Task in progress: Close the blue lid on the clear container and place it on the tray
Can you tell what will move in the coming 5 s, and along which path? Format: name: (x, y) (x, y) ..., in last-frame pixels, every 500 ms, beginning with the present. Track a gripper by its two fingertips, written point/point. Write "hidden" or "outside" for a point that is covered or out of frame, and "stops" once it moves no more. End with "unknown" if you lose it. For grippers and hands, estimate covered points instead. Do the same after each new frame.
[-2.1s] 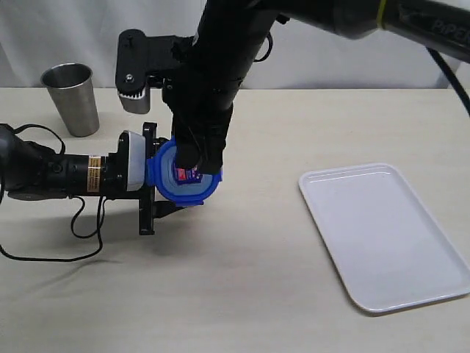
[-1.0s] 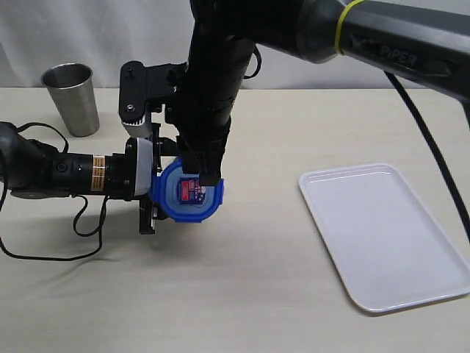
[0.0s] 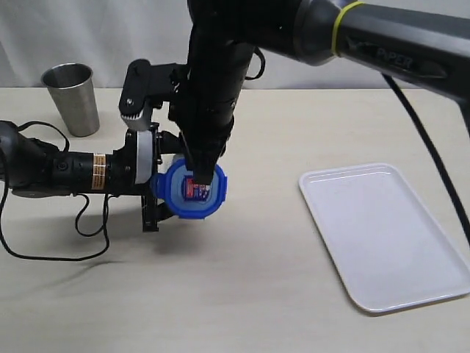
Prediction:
clear container with blue lid: (189, 185) (182, 157) (184, 168) (195, 168) (195, 168) (195, 166) (195, 165) (193, 163) stops
robot's left gripper: (205, 152)/(207, 206) (193, 151)/(202, 187) (198, 164)/(203, 201) (196, 169)/(201, 206) (194, 167)/(200, 203) (194, 166)/(200, 203) (194, 166)/(200, 202) (192, 163)/(200, 198) (191, 162)/(198, 198) (195, 159)/(201, 198) (196, 157)/(201, 197)
robot's right gripper: (196, 169)/(198, 154) (195, 114)/(208, 99) (200, 128)/(203, 127) (238, 148)/(240, 147) (212, 132)/(228, 124) (188, 115)/(210, 109) (187, 138)/(210, 130) (187, 149)/(207, 135) (181, 145)/(200, 128) (150, 123)/(170, 107) (179, 46)/(181, 44)

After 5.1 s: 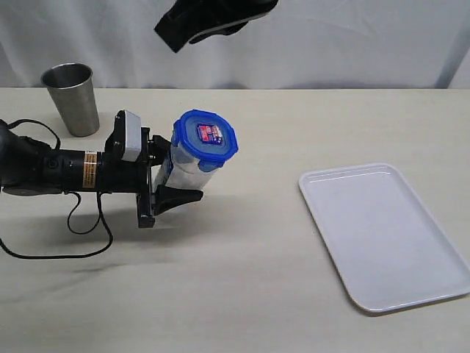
clear container with blue lid: (192, 160) (222, 148) (280, 147) (322, 137) (326, 156) (330, 175) (332, 179) (351, 184) (416, 198) (421, 180) (417, 170)
robot's left gripper: (198, 157)/(203, 196) (221, 150)/(226, 192) (270, 152)/(275, 200) (303, 100)/(307, 150) (321, 147)/(297, 185) (341, 152)/(303, 179) (345, 155)/(304, 177) (338, 149)/(318, 190) (397, 177)/(405, 231) (421, 174)/(443, 220) (411, 160)/(432, 202)
robot's right gripper: (189, 30)/(192, 27) outside outside outside outside outside outside outside outside outside (443, 60)/(447, 60)

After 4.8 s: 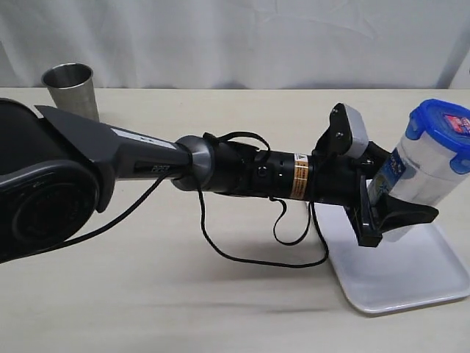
clear container with blue lid: (423, 169) (407, 171) (392, 173) (384, 176) (378, 181) (370, 188) (376, 187) (384, 187) (388, 191) (391, 195) (392, 194)
robot's left gripper: (423, 169)/(443, 215) (385, 159)/(408, 196) (384, 171)/(404, 210) (381, 172)/(402, 211) (375, 179)/(395, 218) (374, 179)/(395, 217) (390, 173)/(412, 212) (387, 181)/(409, 220) (393, 185)/(414, 226) (393, 188)/(412, 230) (391, 185)/(414, 235)
robot's right gripper: outside (400, 100)/(404, 99) (402, 110)/(405, 110) (418, 128)/(421, 128) (375, 146)/(378, 147) (366, 146)/(369, 146) (360, 118)/(362, 118) (376, 79)/(378, 79) (375, 79)/(378, 80) stops

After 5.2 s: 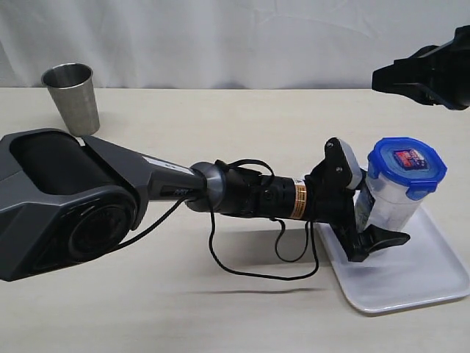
robot's left gripper: (388, 185)/(412, 240) (389, 182)/(407, 241) (359, 189)/(373, 242) (337, 183)/(348, 233) (331, 167)/(332, 169) (276, 125)/(277, 127) (237, 116)/(239, 117) (213, 114)/(214, 116) (221, 135)/(223, 137) (222, 136)/(224, 138) (225, 130)/(227, 131)
robot's right gripper: (373, 82)/(375, 82) (373, 82)/(375, 82) (373, 82)/(375, 82) (373, 82)/(375, 82) (368, 86)/(371, 86) (417, 35)/(420, 34) outside outside outside outside outside

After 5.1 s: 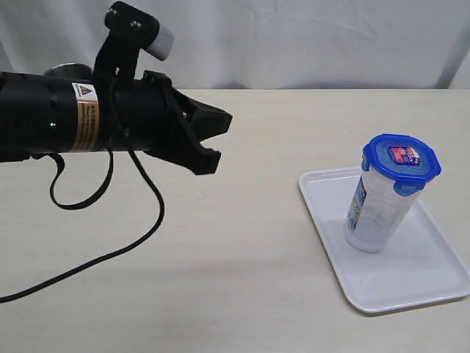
robot's left gripper: (228, 121)/(230, 122) (263, 163)/(264, 166) (264, 145)/(265, 149) (183, 166)/(185, 170) (64, 171)/(66, 174) outside outside outside outside outside outside

